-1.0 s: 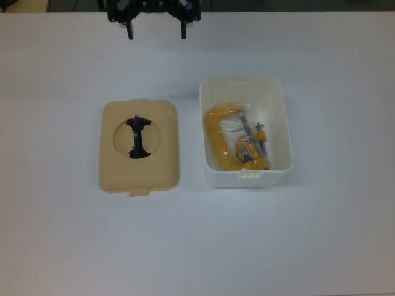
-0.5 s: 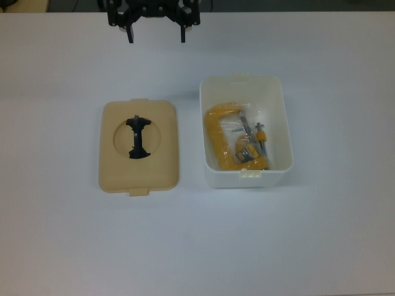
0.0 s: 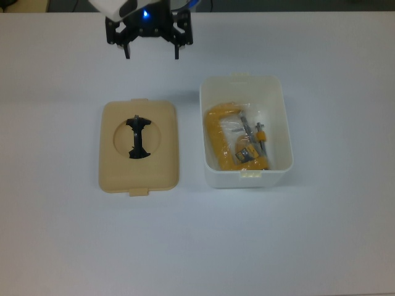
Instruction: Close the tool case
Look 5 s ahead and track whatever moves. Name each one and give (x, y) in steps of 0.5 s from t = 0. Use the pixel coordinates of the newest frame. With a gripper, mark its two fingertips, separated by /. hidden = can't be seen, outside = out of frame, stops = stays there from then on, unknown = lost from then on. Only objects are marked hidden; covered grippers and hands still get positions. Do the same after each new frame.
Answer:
tan lid with black handle: (139, 146) (139, 146) (139, 146) (139, 146) (139, 146) (139, 146) (136, 144) (120, 121) (125, 91) (188, 96) (227, 107)
gripper: (131, 56)/(175, 57) (112, 77)/(154, 78) (111, 106)/(150, 107) (102, 128)/(140, 129) (108, 129)/(145, 130) (129, 132)/(153, 131) (136, 132)/(141, 132) (114, 108)/(118, 108) (108, 57)/(113, 57) (192, 73)/(197, 73) (230, 83)/(235, 83)

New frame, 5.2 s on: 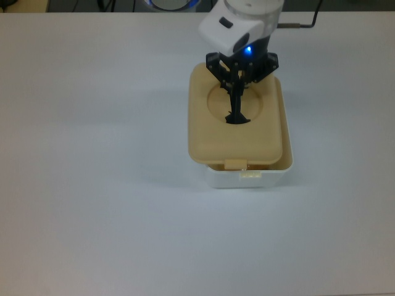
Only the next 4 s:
tan lid with black handle: (235, 113) (238, 123) (248, 121) (246, 115) stops
gripper: (235, 93)/(240, 93) (237, 103)/(242, 103) (247, 101)/(252, 101) (247, 96)/(252, 96) (247, 96)/(251, 95) (246, 99)/(252, 99) (234, 98)/(265, 97) (176, 36)/(225, 36) outside/(165, 1)

